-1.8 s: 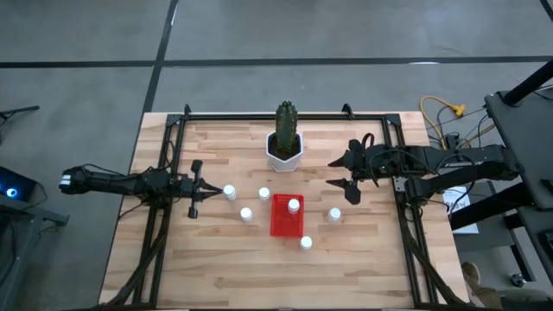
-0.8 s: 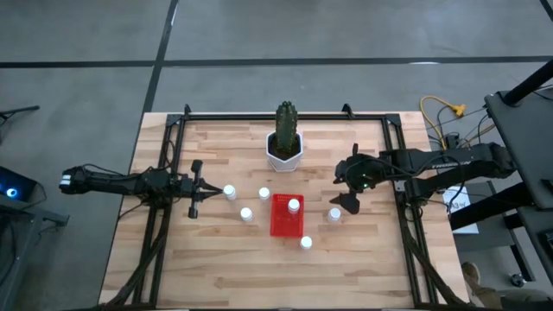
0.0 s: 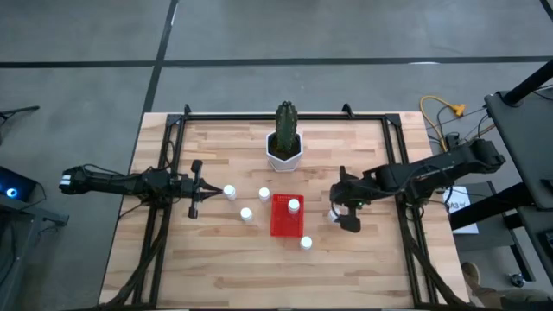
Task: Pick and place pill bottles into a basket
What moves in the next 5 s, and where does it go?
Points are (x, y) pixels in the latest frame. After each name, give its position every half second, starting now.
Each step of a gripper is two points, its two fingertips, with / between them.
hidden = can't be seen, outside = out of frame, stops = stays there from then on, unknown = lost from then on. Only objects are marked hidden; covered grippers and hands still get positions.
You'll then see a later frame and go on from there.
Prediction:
white pill bottle: (334, 215) (334, 215) (334, 215) (334, 215) (334, 215) hidden hidden hidden (302, 201) (298, 205) (294, 215)
robot's right gripper: (335, 221)/(336, 202) (336, 220)/(338, 201) (336, 222)/(337, 203) (335, 224)/(335, 205) (334, 225)/(333, 206) (333, 224)/(332, 208) (333, 219)/(332, 212) (328, 212)/(326, 204) (309, 210)/(308, 201) (302, 209)/(300, 200) (297, 220)/(295, 212)

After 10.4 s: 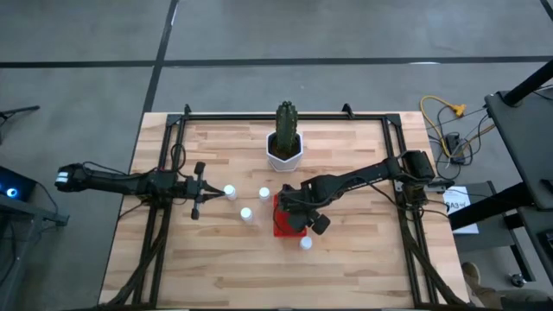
robot's right gripper: (300, 220)/(293, 214) (300, 220)/(293, 214) (301, 221)/(293, 213) (301, 221)/(293, 213) (301, 221)/(293, 212) (300, 220)/(292, 211) (299, 220)/(292, 211) (300, 221)/(291, 208) (300, 224)/(290, 207) (297, 225)/(289, 207) (303, 253)/(294, 235)

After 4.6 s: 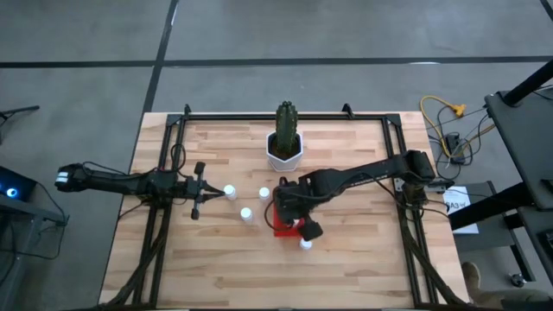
robot's right gripper: (297, 230)/(288, 212) (303, 257)/(294, 239) (300, 256)/(291, 237) (306, 253)/(298, 235) (310, 253)/(302, 235) (311, 251)/(303, 233) (312, 252)/(303, 234) (313, 250)/(303, 232) (315, 254)/(305, 237) stops

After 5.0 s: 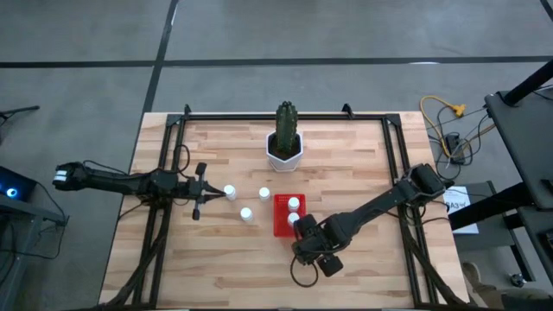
robot's right gripper: (316, 258)/(306, 240) (314, 258)/(303, 240) (314, 258)/(305, 240) (313, 258)/(304, 241) (312, 259)/(303, 241) (313, 259)/(304, 241) (313, 259)/(304, 241) (311, 256)/(305, 244) (311, 254)/(306, 246) (301, 258)/(297, 250) (284, 223)/(282, 214)

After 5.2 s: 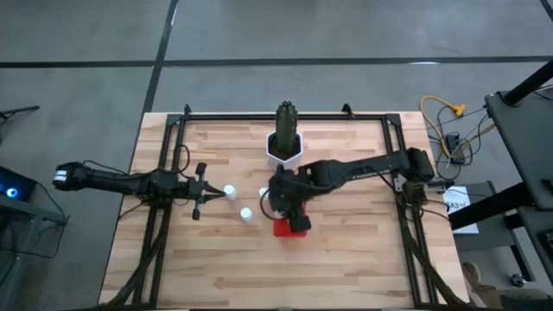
robot's right gripper: (283, 214)/(281, 205) (283, 205)/(281, 197) (282, 207)/(280, 200) (282, 205)/(280, 197) (282, 205)/(280, 198) (283, 207)/(281, 197) (282, 206)/(280, 198) (282, 207)/(280, 197) (283, 206)/(280, 197) (278, 201)/(276, 191) (282, 207)/(281, 206)

